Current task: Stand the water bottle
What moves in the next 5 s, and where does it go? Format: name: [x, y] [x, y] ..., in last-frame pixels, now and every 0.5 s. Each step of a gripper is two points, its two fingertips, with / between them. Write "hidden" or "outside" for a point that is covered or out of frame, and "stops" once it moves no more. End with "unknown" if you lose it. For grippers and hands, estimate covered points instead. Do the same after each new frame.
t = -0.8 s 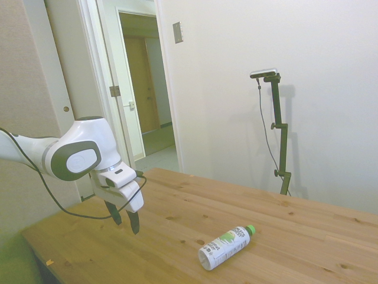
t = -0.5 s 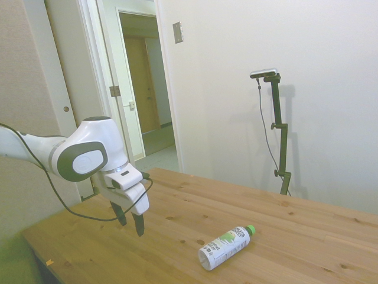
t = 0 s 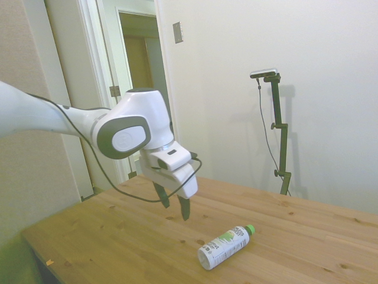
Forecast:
white bottle with green cap: [226, 247] [223, 245] [223, 245] [223, 245] [221, 244] [219, 243] [214, 241] [204, 215] [199, 193] [211, 189] [223, 186]
gripper: [182, 217]/[165, 206] [235, 213]/[216, 201] [256, 229]/[237, 216] [256, 240]/[238, 226] [253, 241]/[236, 228] [246, 237]/[237, 229] [241, 234]/[237, 230] [224, 196]/[220, 193] [218, 173]/[215, 171] [225, 160]/[222, 157] [232, 159]/[230, 157]

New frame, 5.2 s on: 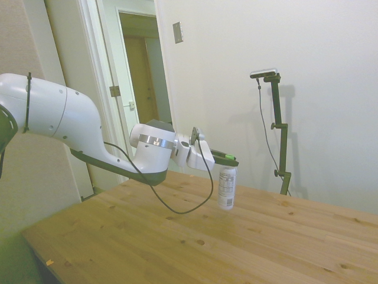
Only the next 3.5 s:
white bottle with green cap: [227, 184] [234, 184] [240, 185] [246, 185] [247, 188] stops
gripper: [235, 163]/[233, 160] [238, 166]/[237, 163] [244, 163]/[242, 160] [250, 163]/[249, 161] [253, 166]/[251, 164] [253, 166]/[251, 163] [254, 167]/[250, 162] [232, 168]/[227, 159]

